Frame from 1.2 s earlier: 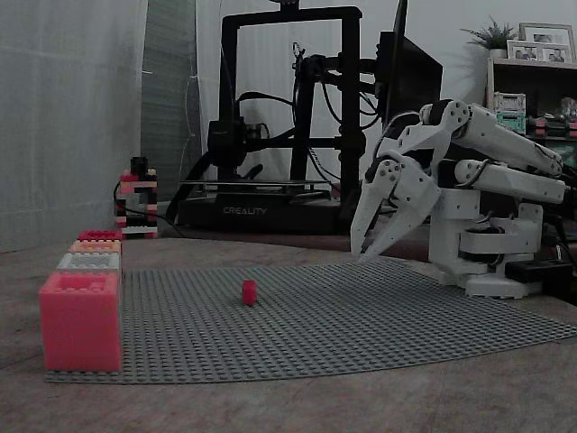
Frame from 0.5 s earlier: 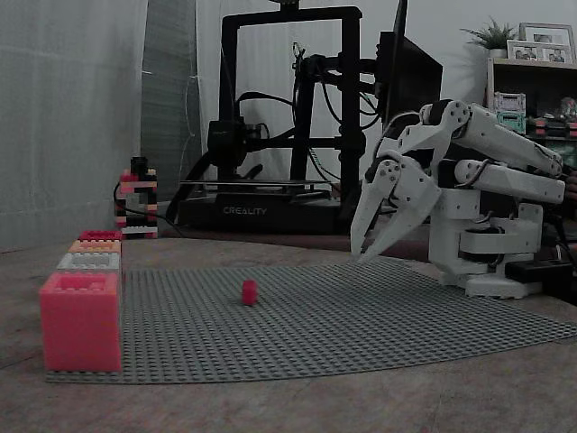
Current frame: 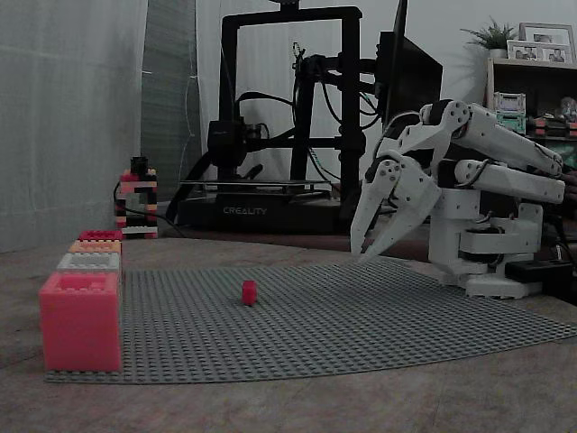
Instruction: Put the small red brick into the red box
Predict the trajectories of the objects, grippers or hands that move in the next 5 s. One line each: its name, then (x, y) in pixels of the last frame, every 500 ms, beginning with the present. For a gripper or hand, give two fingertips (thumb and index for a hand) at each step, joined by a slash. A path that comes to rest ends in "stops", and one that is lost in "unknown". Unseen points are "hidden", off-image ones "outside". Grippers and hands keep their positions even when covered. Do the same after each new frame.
small red brick: (249, 292) (249, 292) (249, 292) (249, 292) (249, 292) (252, 292) (249, 291) (212, 255) (153, 201) (130, 202) (122, 213)
human hand: outside outside (556, 158)/(557, 146) (546, 149)/(549, 140) (540, 147)/(543, 138) (538, 148)/(541, 139) (538, 148)/(540, 139) (537, 148)/(540, 139) (533, 148)/(536, 138) (527, 147)/(530, 138) (524, 146)/(526, 139)
gripper: (358, 260)/(358, 260) (361, 267)/(361, 267) (307, 224)/(298, 217) (285, 257)/(247, 244) (273, 287)/(236, 278) (264, 297)/(236, 290) (258, 299)/(251, 297) (223, 277)/(216, 274) (148, 191)/(144, 186) (129, 212)/(126, 206) (120, 220)/(117, 215)

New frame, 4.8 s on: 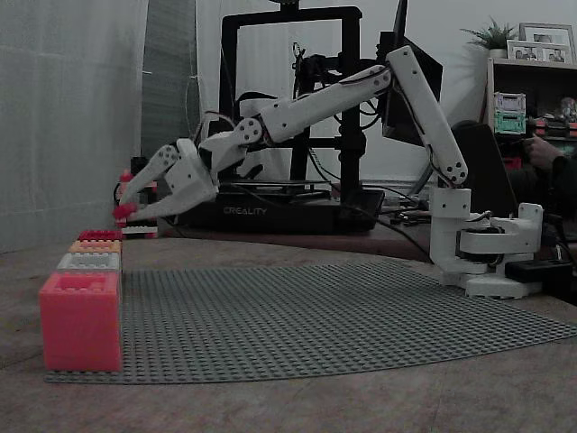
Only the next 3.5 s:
human hand: (525, 146)/(527, 139) (524, 146)/(525, 140) (524, 146)/(525, 140) (534, 145)/(536, 136) (555, 154)/(556, 144) outside outside outside
gripper: (124, 216)/(121, 211) (116, 222)/(113, 217) (109, 224)/(100, 203) (120, 192)/(119, 191) (222, 194)/(222, 194) (328, 250)/(328, 250) (354, 259)/(354, 259) (354, 255)/(354, 255)

